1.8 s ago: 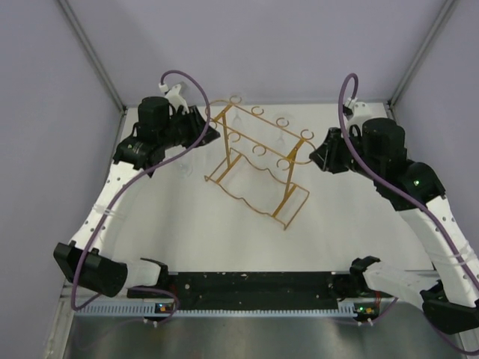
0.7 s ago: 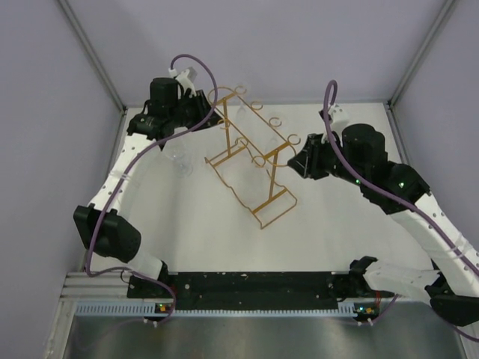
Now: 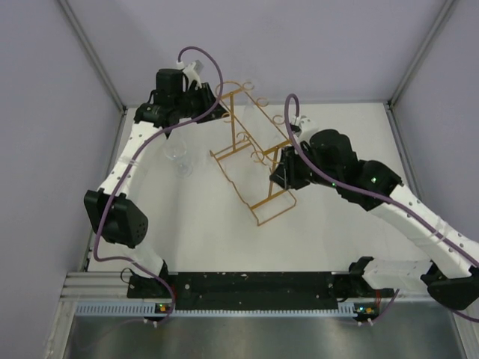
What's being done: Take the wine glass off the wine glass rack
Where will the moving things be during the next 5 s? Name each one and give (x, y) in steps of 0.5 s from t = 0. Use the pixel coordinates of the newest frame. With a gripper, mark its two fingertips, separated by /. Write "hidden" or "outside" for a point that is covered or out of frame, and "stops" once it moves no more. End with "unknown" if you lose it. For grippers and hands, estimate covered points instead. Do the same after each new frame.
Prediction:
clear fluted wine glass: (275, 136) (275, 136) (275, 136) (275, 136) (275, 136) (275, 136) (275, 136) (278, 135) (284, 126) (301, 114) (280, 136)
robot's left gripper: (224, 115)/(228, 114) (222, 121)/(228, 120) (210, 137)/(219, 135) (204, 155)/(215, 156) (203, 164)/(214, 167) (202, 166)/(214, 169) (202, 167)/(214, 170) (202, 168)/(214, 171) (203, 169)/(214, 172) (206, 172)/(215, 175) (212, 175)/(214, 179)
robot's right gripper: (271, 177)/(278, 174) (292, 165)/(304, 160) (296, 123)/(311, 122) (290, 110)/(303, 112) (283, 113)/(294, 116) (281, 115)/(286, 116) (284, 113)/(286, 113) (286, 110)/(287, 110) (291, 101)/(292, 102) (301, 102)/(302, 102) (275, 158)/(275, 158)

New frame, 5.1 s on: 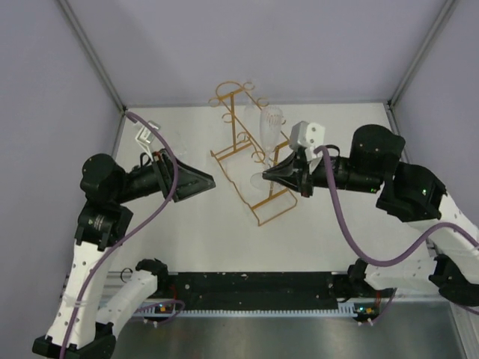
clear fluted wine glass: (269, 144) (250, 146) (227, 155) (214, 156) (213, 152) (213, 153) (222, 179) (230, 206) (230, 222) (228, 229) (227, 234)
robot's left gripper: (213, 177)/(214, 181) (214, 180)/(216, 184) (217, 179)/(218, 182) (217, 178)/(219, 181) (218, 179)/(218, 180) (218, 180)/(218, 180) (222, 201)/(222, 202) (225, 231)/(225, 232) (223, 246)/(223, 247) (221, 253)/(220, 255) (221, 255)/(220, 257)
robot's right gripper: (263, 174)/(263, 173) (242, 190)/(242, 190) (223, 203)/(223, 202) (210, 204)/(210, 203) (208, 202)/(208, 201) (221, 217)/(222, 194) (267, 194)/(278, 168) (273, 186)/(284, 165) (265, 202)/(271, 184) (250, 211)/(253, 196) (242, 216)/(244, 205)

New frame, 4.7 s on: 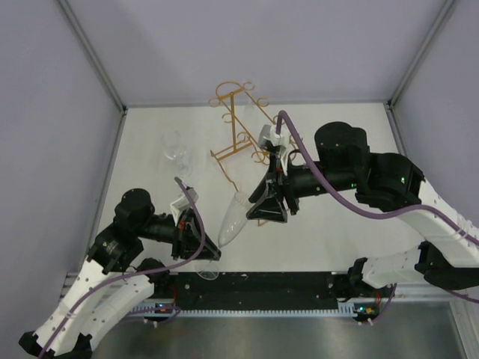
clear fluted wine glass: (227, 233) (227, 235) (228, 239) (246, 236) (291, 214) (338, 175) (336, 151) (334, 143) stops
robot's left gripper: (221, 254)/(220, 256) (221, 256)/(220, 257) (221, 255)/(219, 262) (222, 250)/(218, 263) (224, 241)/(223, 254) (224, 239)/(223, 254) stops
robot's right gripper: (247, 214)/(250, 200) (243, 215)/(243, 211) (244, 220)/(244, 220) (252, 224)/(252, 224) (307, 196)/(307, 196) (342, 159)/(343, 159) (339, 133)/(340, 133) (335, 127)/(336, 127) (336, 125)/(336, 125) (333, 125)/(334, 125) (330, 125)/(335, 125)

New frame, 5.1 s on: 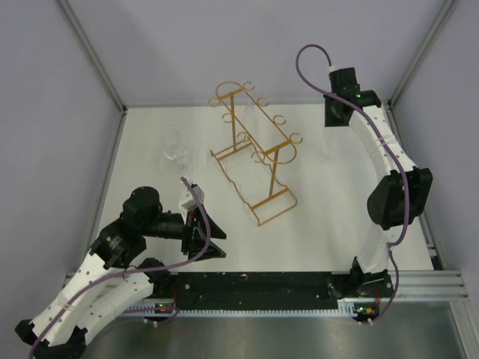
clear fluted wine glass: (249, 103) (249, 103) (249, 103) (249, 103) (249, 103) (249, 103) (249, 103) (248, 102) (246, 99) (250, 97) (258, 93)
robot's right gripper: (330, 125)/(337, 124) (329, 86)/(340, 87) (294, 75)/(303, 78) (270, 69)/(276, 73) (256, 73)/(262, 78) (254, 77)/(259, 81) (254, 82)/(257, 84) (253, 84)/(254, 85) (251, 82)/(251, 82) (256, 80)/(256, 80) (263, 77)/(263, 77)

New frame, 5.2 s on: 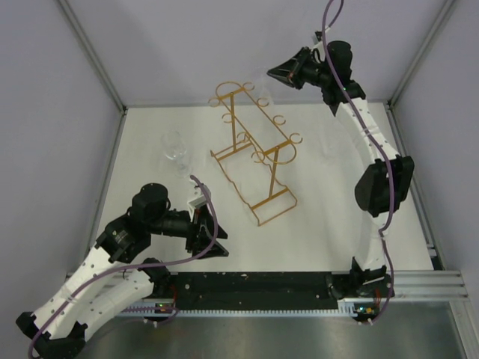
clear fluted wine glass: (264, 90) (291, 82) (316, 98) (296, 138) (270, 151) (261, 150) (252, 150) (254, 147) (255, 148) (254, 165) (249, 200)
robot's left gripper: (228, 237)/(229, 252) (229, 234)/(229, 250) (239, 210)/(235, 223) (250, 185)/(246, 189) (256, 178)/(253, 178) (257, 179)/(255, 179) (258, 180)/(256, 180) (257, 181)/(257, 181) (258, 183)/(258, 183) (254, 199)/(254, 199) (242, 233)/(242, 233)
robot's right gripper: (268, 73)/(268, 73) (293, 66)/(293, 66) (320, 99)/(320, 99) (304, 158)/(304, 158) (274, 183)/(274, 183) (262, 190)/(262, 189) (250, 194)/(250, 193) (250, 195)/(250, 194) (252, 203)/(253, 196) (280, 198)/(287, 179) (289, 159)/(300, 143)

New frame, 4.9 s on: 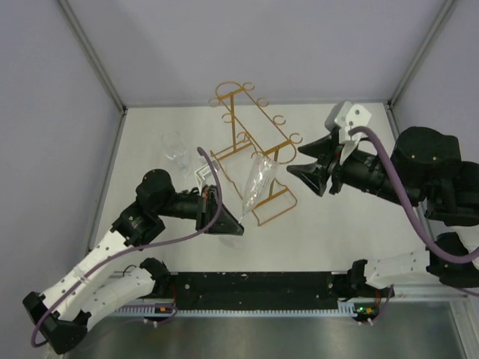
clear fluted wine glass: (250, 197) (246, 215) (241, 224) (240, 227) (239, 228) (244, 230) (250, 233) (296, 216) (333, 192) (334, 173) (332, 163)
robot's left gripper: (243, 230)/(243, 231) (235, 247)/(235, 248) (230, 254)/(230, 254) (230, 256)/(230, 256) (231, 255)/(231, 255) (231, 255)/(231, 255) (236, 244)/(231, 257) (238, 233)/(238, 245) stops
robot's right gripper: (289, 165)/(299, 148) (281, 163)/(290, 150) (265, 192)/(270, 180) (257, 198)/(259, 188) (255, 203)/(256, 196) (255, 202)/(255, 202) (262, 210)/(262, 210) (306, 202)/(306, 201) (338, 173)/(338, 173) (336, 158)/(337, 158) (334, 150)/(335, 150)

